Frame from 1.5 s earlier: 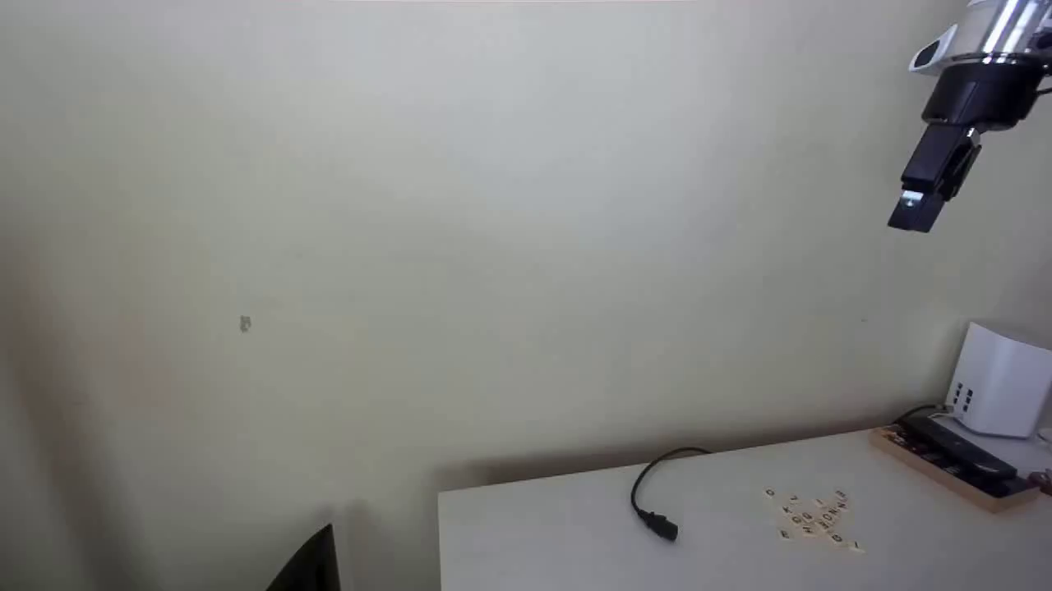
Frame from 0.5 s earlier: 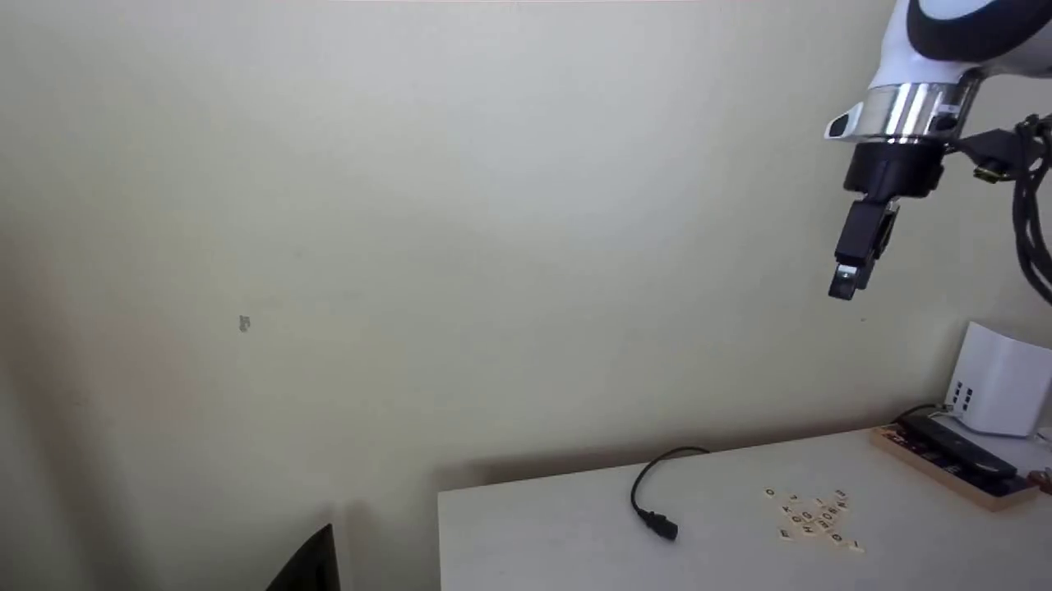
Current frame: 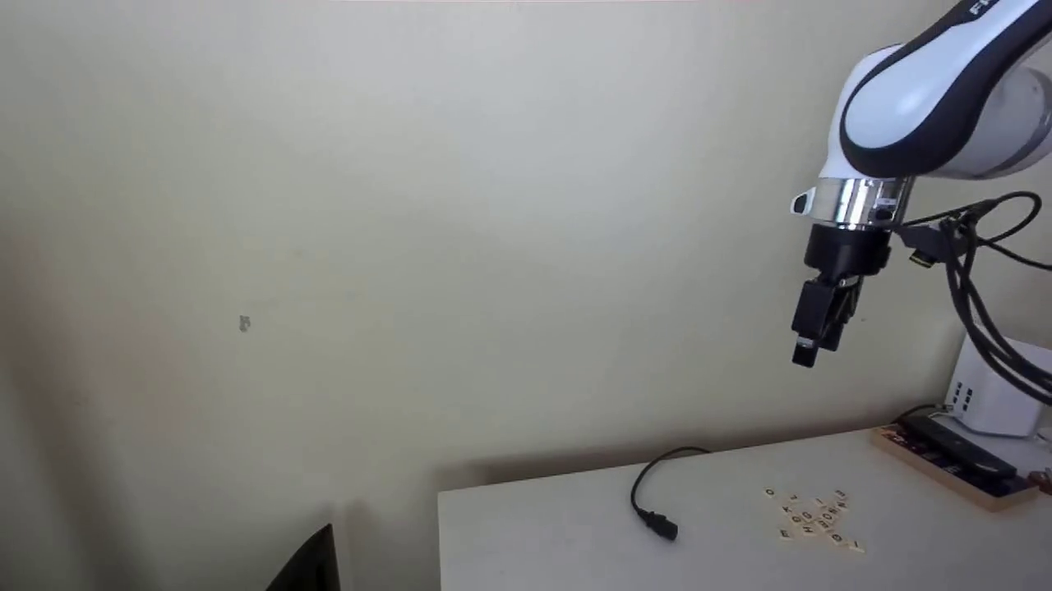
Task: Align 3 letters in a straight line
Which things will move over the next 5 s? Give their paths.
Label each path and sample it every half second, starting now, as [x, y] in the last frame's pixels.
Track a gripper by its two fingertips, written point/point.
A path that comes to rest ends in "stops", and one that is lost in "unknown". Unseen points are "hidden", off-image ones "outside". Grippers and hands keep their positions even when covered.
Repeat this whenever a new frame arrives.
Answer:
gripper: [827, 349]/[804, 364] [815, 374]/[795, 386] [810, 386]/[781, 398] [807, 422]/[772, 432] [817, 464]/[780, 474] [815, 483]/[777, 492] [808, 488]/[770, 497] [809, 499]/[765, 506] [803, 504]/[757, 510] [791, 512]/[768, 513] [791, 517]/[790, 517]

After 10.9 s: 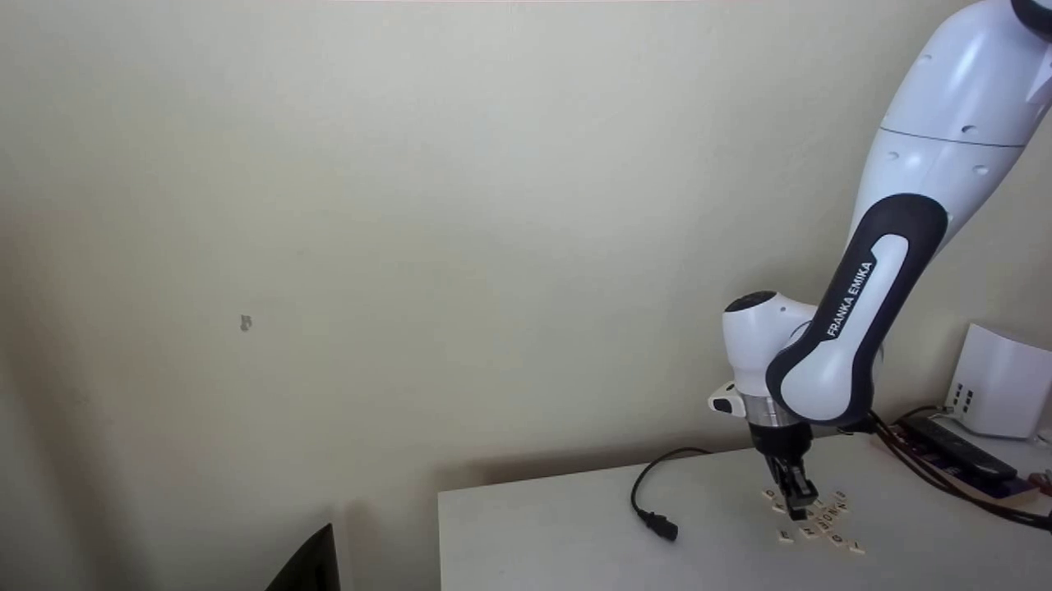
gripper: [798, 516]/[798, 517] [795, 518]/[795, 518] [791, 514]/[791, 514] [780, 513]/[780, 514] [778, 510]/[777, 510] [790, 510]/[789, 510] [791, 517]/[790, 517] [789, 515]/[789, 516] [798, 520]/[798, 520] stops

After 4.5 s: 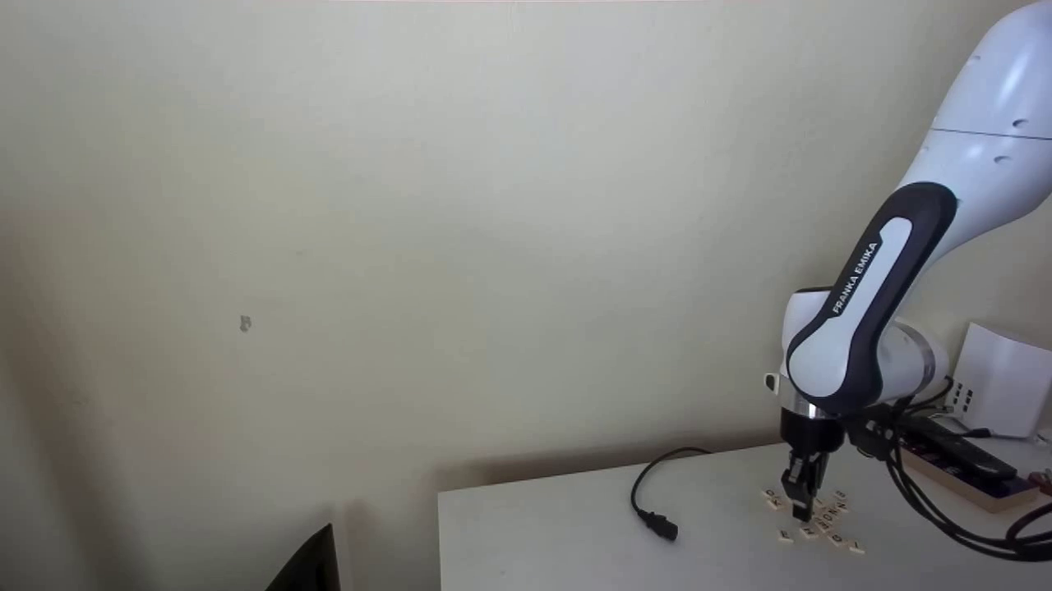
gripper: [803, 518]/[803, 519] [804, 516]/[804, 516] [799, 515]/[799, 515] [793, 504]/[792, 504] [777, 499]/[777, 499] [771, 504]/[771, 504] [764, 496]/[764, 497] [765, 489]/[765, 490] [761, 488]/[761, 488] [774, 488]/[774, 489] [788, 490]/[787, 490]

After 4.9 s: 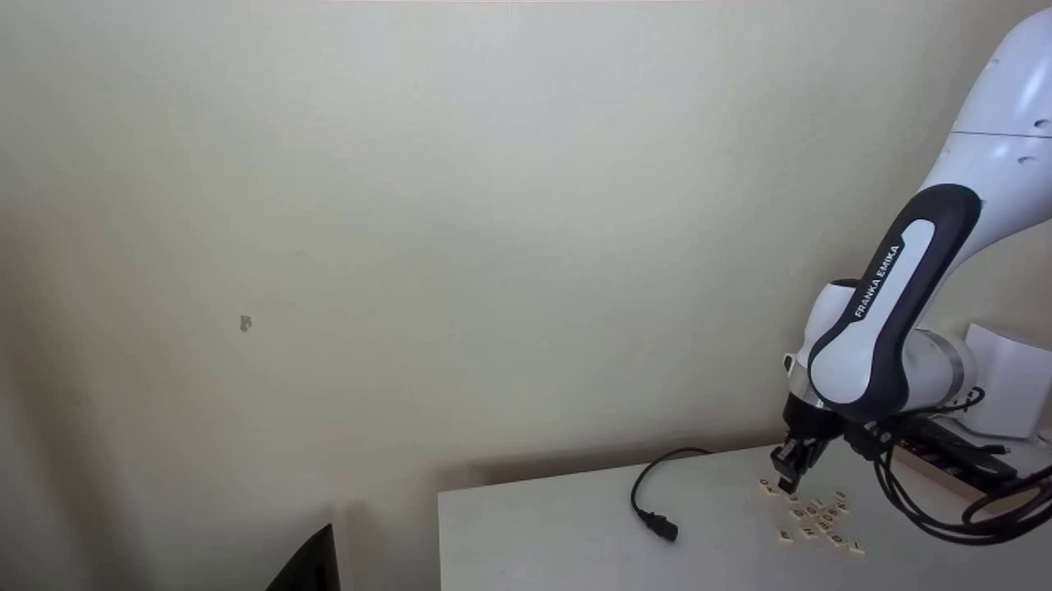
cream letter tile: [794, 499] hidden hidden hidden hidden hidden hidden [840, 502] stops
gripper: [786, 490]/[786, 490] [793, 497]/[793, 498] [798, 498]/[797, 498] [804, 499]/[804, 499] [818, 502]/[818, 502] [838, 509]/[838, 510] [845, 511]/[844, 511] [847, 492]/[847, 492] [808, 506]/[808, 506] [808, 526]/[807, 526] [807, 528]/[807, 529]

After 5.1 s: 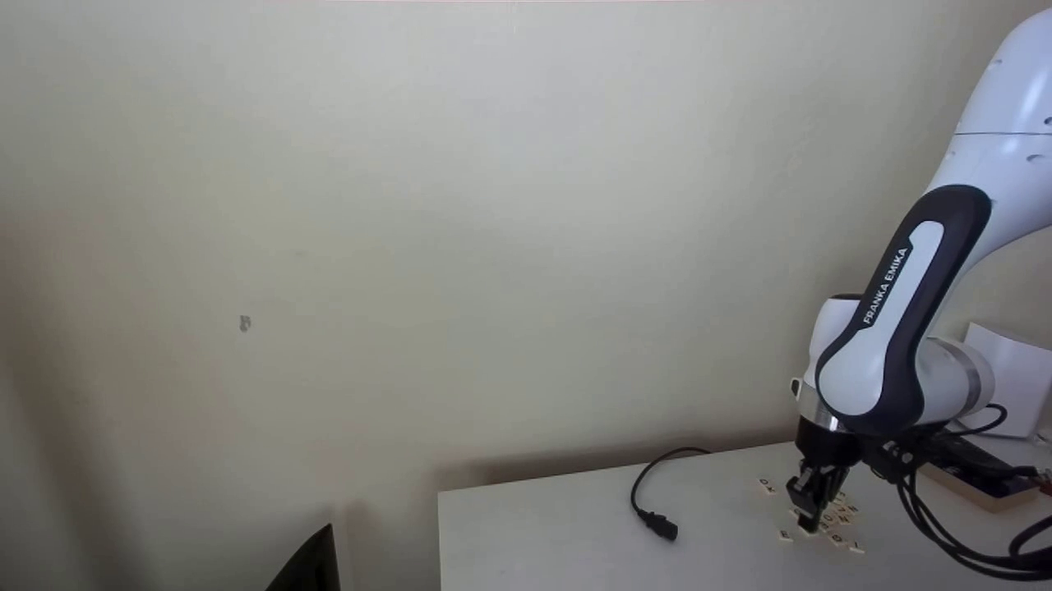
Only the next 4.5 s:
cream letter tile: [809, 530] [825, 525] hidden hidden [850, 520] stops
cream letter tile: [824, 525] [840, 524] [865, 525] stops
gripper: [808, 528]/[808, 529] [827, 523]/[826, 523] [849, 520]/[848, 520] [828, 505]/[828, 505] [827, 497]/[827, 497] [801, 509]/[801, 509] [793, 527]/[793, 527] [784, 533]/[784, 534] [780, 526]/[780, 527] [786, 518]/[786, 519]

